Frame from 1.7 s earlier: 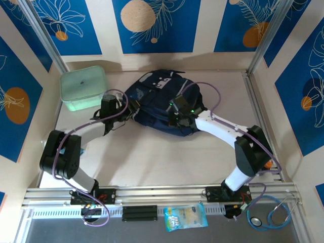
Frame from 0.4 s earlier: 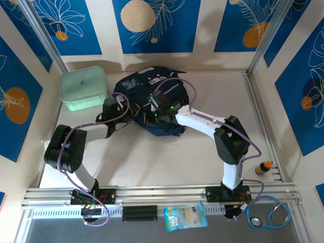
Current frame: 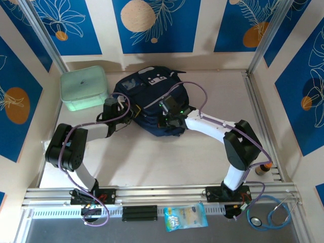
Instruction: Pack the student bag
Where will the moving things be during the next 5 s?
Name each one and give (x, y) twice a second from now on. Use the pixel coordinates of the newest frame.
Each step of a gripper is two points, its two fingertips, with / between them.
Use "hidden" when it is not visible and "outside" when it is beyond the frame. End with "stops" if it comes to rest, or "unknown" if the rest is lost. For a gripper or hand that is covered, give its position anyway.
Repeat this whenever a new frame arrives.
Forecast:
navy blue backpack: (153, 100) (154, 100) (161, 105) (163, 106) (161, 105) (160, 105) (160, 105) (159, 104) stops
robot's left gripper: (139, 109)/(139, 109) (141, 110)/(142, 110) (137, 104)/(139, 103) (120, 113)/(126, 108) (134, 118)/(137, 113) (138, 116)/(138, 115) (136, 115)/(136, 114) (134, 114)/(134, 114) (131, 112)/(131, 112) stops
robot's right gripper: (162, 122)/(162, 122) (179, 115)/(179, 115) (168, 125)/(168, 125) (146, 125)/(146, 125) (143, 124)/(144, 124) (145, 124)/(145, 124) (162, 127)/(163, 127) (173, 124)/(173, 124) (175, 120)/(175, 120) (180, 112)/(182, 112) (183, 108)/(186, 108)

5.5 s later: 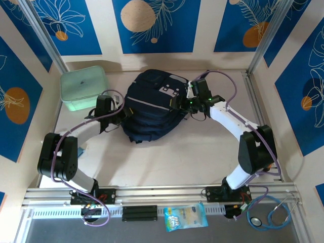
robot's left gripper: (131, 113)/(132, 113) (131, 113)/(132, 113) (131, 115)/(132, 114) (131, 115)/(133, 114) (131, 115)/(133, 114) (132, 115)/(133, 114) (131, 114)/(132, 113) (126, 118)/(133, 115) (147, 118)/(156, 120) (156, 124)/(160, 126) (155, 124)/(157, 124)
robot's right gripper: (173, 104)/(183, 107) (166, 101)/(176, 104) (163, 110)/(172, 111) (163, 118)/(169, 118) (166, 123)/(171, 121) (169, 125)/(169, 125) (161, 128)/(162, 128) (167, 125)/(175, 122) (174, 114)/(183, 115) (177, 113)/(186, 116) (177, 113)/(186, 116)

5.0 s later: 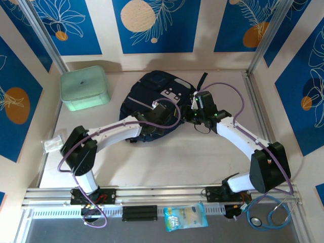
navy blue backpack: (157, 105) (157, 105) (162, 108) (163, 109) (163, 109) (165, 110) (167, 111) (170, 113) stops
robot's left gripper: (155, 124)/(157, 125) (157, 126)/(157, 126) (170, 127)/(170, 127) (172, 127)/(172, 127) (165, 126)/(165, 126) (151, 122)/(151, 122) (158, 126)/(158, 126) (168, 128)/(168, 128) (167, 129)/(167, 129) (158, 129)/(158, 129) (150, 124)/(150, 124)
robot's right gripper: (177, 113)/(186, 116) (178, 115)/(185, 118) (182, 114)/(186, 118) (178, 115)/(180, 117) (180, 116)/(180, 116) (187, 112)/(187, 112) (191, 107)/(197, 112) (183, 116)/(187, 123) (183, 119)/(184, 120) (186, 119)/(187, 119) (187, 119)/(187, 119)

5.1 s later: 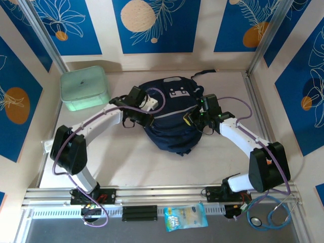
small teal wallet: hidden hidden (76, 151) (76, 151) (76, 150) (92, 145) (118, 140) stops
robot's left gripper: (149, 121)/(150, 122) (144, 115)/(149, 117) (101, 122)/(118, 117) (79, 141)/(93, 130) (71, 146)/(82, 132) (88, 141)/(99, 127) (119, 136)/(130, 123) (106, 129)/(119, 118) (103, 141)/(114, 134) (112, 141)/(115, 138) (113, 142)/(115, 141)
robot's right gripper: (187, 119)/(187, 119) (187, 116)/(189, 119) (189, 112)/(199, 120) (182, 105)/(195, 113) (180, 104)/(192, 112) (180, 104)/(192, 112) (172, 108)/(184, 114) (141, 118)/(153, 120) (125, 133)/(131, 133) (124, 137)/(128, 137) (123, 138)/(128, 138)

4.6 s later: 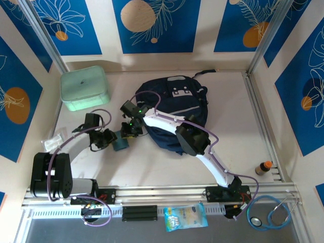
small teal wallet: (120, 140) (120, 140) (120, 140) (128, 130) (135, 119) (181, 106) (207, 106) (212, 107) (215, 107) (208, 109) (193, 110)
robot's left gripper: (113, 141)/(115, 139) (113, 142)/(115, 141) (113, 142)/(115, 140) (112, 142)/(116, 138) (105, 125)/(116, 118) (140, 111)/(156, 116) (168, 116)/(175, 127) (170, 117)/(173, 121) (172, 114)/(172, 114) (175, 106)/(175, 106) (176, 105)/(177, 105)
robot's right gripper: (124, 137)/(128, 137) (123, 138)/(128, 138) (123, 138)/(128, 138) (124, 136)/(125, 136) (141, 117)/(141, 117) (189, 105)/(189, 105) (214, 108)/(214, 108) (216, 108)/(217, 108) (222, 109)/(222, 109) (209, 116)/(209, 116) (187, 112)/(187, 113)

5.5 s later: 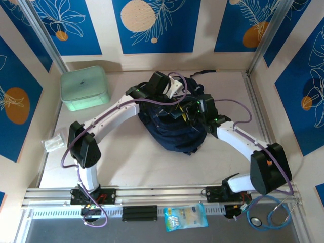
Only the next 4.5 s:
robot's left gripper: (176, 104)/(176, 104) (175, 104)/(176, 104) (175, 103)/(176, 104) (167, 107)/(175, 111) (150, 108)/(156, 107) (156, 109)/(157, 109) (155, 114)/(155, 114) (157, 113)/(157, 113) (164, 113)/(164, 113) (165, 113)/(165, 113)
robot's right gripper: (182, 107)/(185, 114) (182, 109)/(183, 111) (185, 107)/(187, 111) (209, 115)/(213, 123) (196, 116)/(201, 122) (194, 117)/(198, 121) (191, 110)/(194, 112) (194, 107)/(201, 111) (168, 123)/(176, 126) (168, 122)/(175, 125)

